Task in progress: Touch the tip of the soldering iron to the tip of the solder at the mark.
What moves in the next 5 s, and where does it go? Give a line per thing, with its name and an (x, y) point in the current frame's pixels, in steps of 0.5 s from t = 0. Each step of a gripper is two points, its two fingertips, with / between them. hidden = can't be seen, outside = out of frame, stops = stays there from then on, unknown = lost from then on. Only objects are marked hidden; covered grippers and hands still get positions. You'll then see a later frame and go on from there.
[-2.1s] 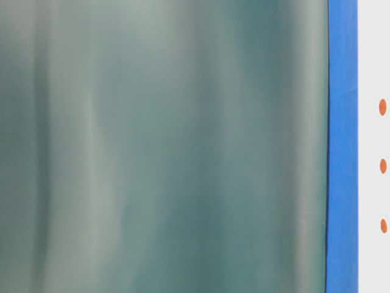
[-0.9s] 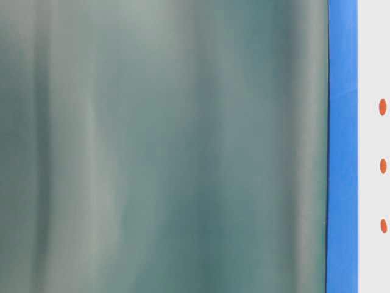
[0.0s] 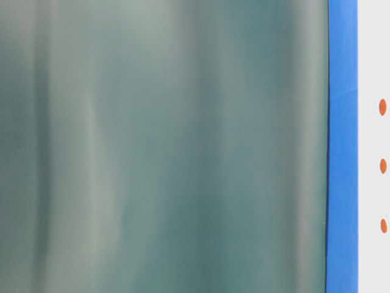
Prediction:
red-handled soldering iron: hidden hidden hidden hidden hidden (343, 46) (319, 54) (323, 55) (322, 62) (323, 71) (327, 82)
yellow solder wire: hidden hidden hidden hidden hidden (365, 270) (335, 244) (333, 245) (369, 265) (377, 263) (383, 261)
left gripper: outside outside outside outside outside (352, 291)/(350, 286) (327, 267)/(325, 261) (325, 265)/(323, 259) (360, 288)/(357, 282) (366, 291)/(364, 286) (371, 292)/(368, 288)
right gripper: outside outside outside outside outside outside (329, 4)/(324, 9) (333, 7)/(328, 12) (334, 21)/(329, 26) (335, 39)/(330, 45) (340, 60)/(335, 66)

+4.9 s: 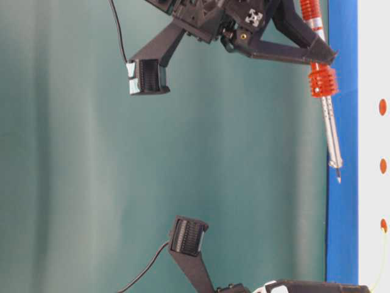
red-handled soldering iron: (324, 78) (345, 99) (354, 112) (355, 115) stops
yellow solder wire: (383, 261) (382, 259) (383, 260) (383, 260) (383, 260) (383, 260) (383, 260) (383, 260) (382, 260) (347, 272) (342, 276)
right gripper: (336, 54)/(331, 60) (358, 88)/(353, 94) (368, 100)/(363, 105) stops

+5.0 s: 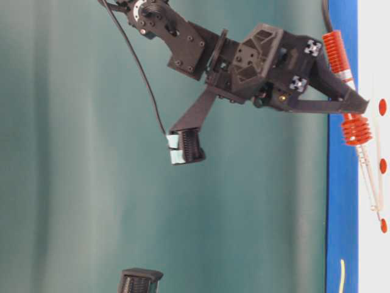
red-handled soldering iron: (353, 116) (336, 87) (324, 70) (322, 71) (327, 69) (331, 68) (336, 68) (345, 69) (354, 70) (363, 71) (363, 71)
yellow solder wire: (342, 276) (342, 276) (343, 269) (343, 251) (360, 237) (364, 234) (362, 234) (363, 235) (365, 236) (366, 237) (364, 235)
left gripper: outside outside outside (349, 253)/(346, 246) (369, 233)/(366, 226) (374, 230)/(371, 223) (372, 230)/(369, 223) (372, 231)/(369, 224) (374, 232)/(371, 225) (376, 234)/(373, 226) (374, 231)/(371, 224)
right gripper: (368, 103)/(363, 109) (347, 60)/(343, 65) (334, 35)/(330, 41) (333, 38)/(328, 44) (339, 34)/(334, 40) (343, 32)/(338, 38) (348, 33)/(343, 39) (356, 35)/(351, 41) (365, 38)/(361, 44) (375, 40)/(370, 46) (375, 42)/(370, 48)

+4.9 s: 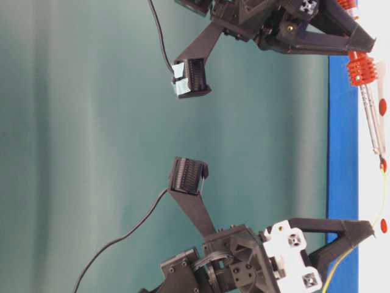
red-handled soldering iron: (363, 71) (363, 71) (363, 71) (363, 71) (363, 71) (363, 71) (342, 70) (313, 50) (315, 36) (328, 36) (329, 37)
yellow solder wire: (364, 236) (363, 233) (364, 233) (364, 234) (358, 235) (329, 241) (315, 243) (313, 246) (312, 232) (322, 205) (341, 202)
left gripper: (374, 232)/(371, 225) (372, 228)/(369, 220) (374, 228)/(370, 221) (374, 229)/(371, 222) (366, 234)/(363, 227) (324, 266)/(321, 258) (305, 279)/(302, 272) (305, 275)/(302, 268) (312, 238)/(309, 232) (357, 167)/(355, 159) (378, 168)/(375, 161)
right gripper: (375, 42)/(370, 48) (375, 42)/(370, 48) (375, 42)/(370, 48) (375, 42)/(370, 48) (375, 42)/(370, 48) (375, 42)/(370, 48) (354, 38)/(349, 44) outside outside outside outside

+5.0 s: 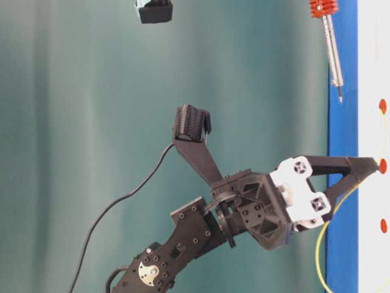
red-handled soldering iron: (329, 37) (346, 37) (362, 37) (363, 37) (363, 37) (363, 37) (363, 37) (363, 37) (362, 37) (360, 37) (286, 37)
yellow solder wire: (341, 201) (342, 202) (342, 203) (340, 200) (340, 200) (340, 200) (339, 202) (338, 204) (315, 217) (288, 234) (285, 240)
left gripper: (379, 168)/(376, 161) (380, 169)/(377, 162) (380, 170)/(377, 163) (377, 167)/(374, 160) (377, 167)/(374, 160) (378, 167)/(375, 160) (376, 169)/(373, 162) (373, 171)/(370, 164) (335, 208)/(331, 201) (289, 253)/(284, 245) (282, 274)/(277, 266)

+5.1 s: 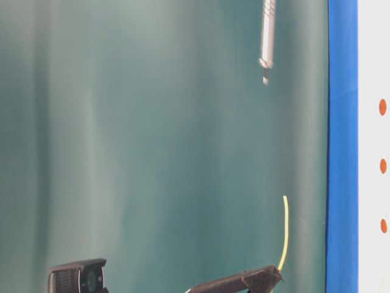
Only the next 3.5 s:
red-handled soldering iron: (268, 37) (257, 36) hidden hidden hidden hidden hidden hidden

